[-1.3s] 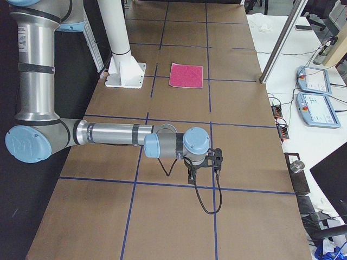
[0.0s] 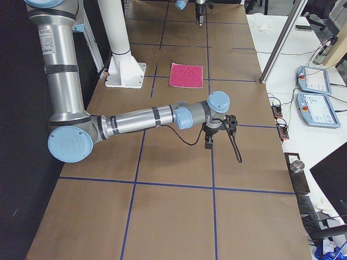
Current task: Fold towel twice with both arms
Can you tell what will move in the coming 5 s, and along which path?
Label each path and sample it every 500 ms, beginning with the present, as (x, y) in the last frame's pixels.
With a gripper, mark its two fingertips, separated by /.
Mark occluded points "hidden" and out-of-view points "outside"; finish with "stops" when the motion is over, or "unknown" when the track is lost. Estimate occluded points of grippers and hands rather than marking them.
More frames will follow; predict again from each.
robot's left gripper: (197, 26)/(200, 30) (189, 44)/(192, 48) (176, 57)/(180, 62) (171, 62)/(175, 67) (173, 62)/(176, 67) (173, 63)/(176, 67) stops
robot's right gripper: (207, 130)/(207, 146) (206, 106)/(204, 120) (195, 92)/(190, 104) (190, 87)/(184, 99) (189, 87)/(184, 98) (189, 86)/(184, 98) (189, 86)/(184, 98) (189, 86)/(184, 98) (184, 83)/(179, 94) (176, 74)/(169, 83) (173, 75)/(166, 83)

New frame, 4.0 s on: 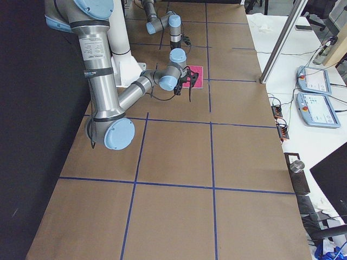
robot's right gripper: (184, 83)/(179, 94) (176, 74)/(169, 83) (173, 75)/(166, 83) (174, 79)/(168, 87) (175, 80)/(169, 86) (175, 81)/(170, 86) (174, 83)/(171, 87) (173, 83)/(170, 87) (173, 84)/(170, 86) (173, 83)/(173, 83) (180, 83)/(180, 83)

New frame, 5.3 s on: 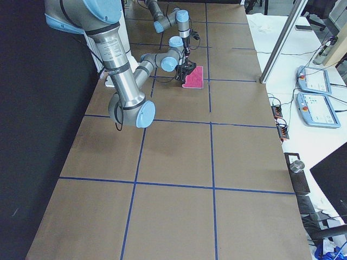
pink and grey towel: (191, 76) (193, 76) (195, 77) (197, 77) stops
robot's left gripper: (186, 60)/(186, 60) (192, 62)/(192, 62) (197, 65)/(197, 65) (198, 65)/(198, 65) (202, 62)/(205, 64) (203, 57)/(209, 62) (198, 59)/(204, 63) (190, 64)/(196, 67) (189, 66)/(194, 68) (189, 65)/(193, 67) (191, 66)/(191, 67)
robot's right gripper: (184, 82)/(184, 82) (192, 82)/(192, 82) (199, 84)/(199, 84) (202, 83)/(202, 83) (212, 82)/(208, 86) (217, 79)/(209, 87) (218, 78)/(210, 86) (220, 82)/(213, 92) (221, 83)/(215, 94) stops

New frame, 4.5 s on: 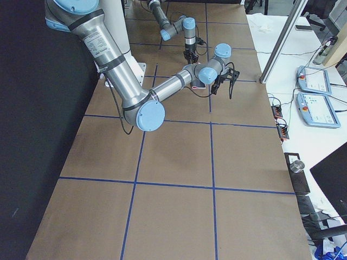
pink and grey towel: (198, 77) (198, 78) (199, 78) (200, 80) (200, 81) hidden hidden hidden hidden (202, 85) (202, 85)
robot's left gripper: (189, 65)/(193, 67) (191, 66)/(191, 67) (192, 64)/(192, 64) (196, 70)/(196, 71) (202, 79)/(203, 79) (207, 84)/(208, 84) (208, 84)/(213, 85) (205, 71)/(214, 74) (192, 43)/(197, 47) (187, 21)/(188, 26) (189, 1)/(189, 6)
robot's right gripper: (221, 83)/(215, 94) (221, 84)/(214, 95) (220, 86)/(214, 96) (218, 88)/(212, 99) (215, 93)/(210, 104) (213, 97)/(208, 108) (212, 98)/(208, 109) (212, 102)/(208, 114) (205, 124)/(205, 138) (192, 149)/(193, 166) (184, 160)/(186, 179)

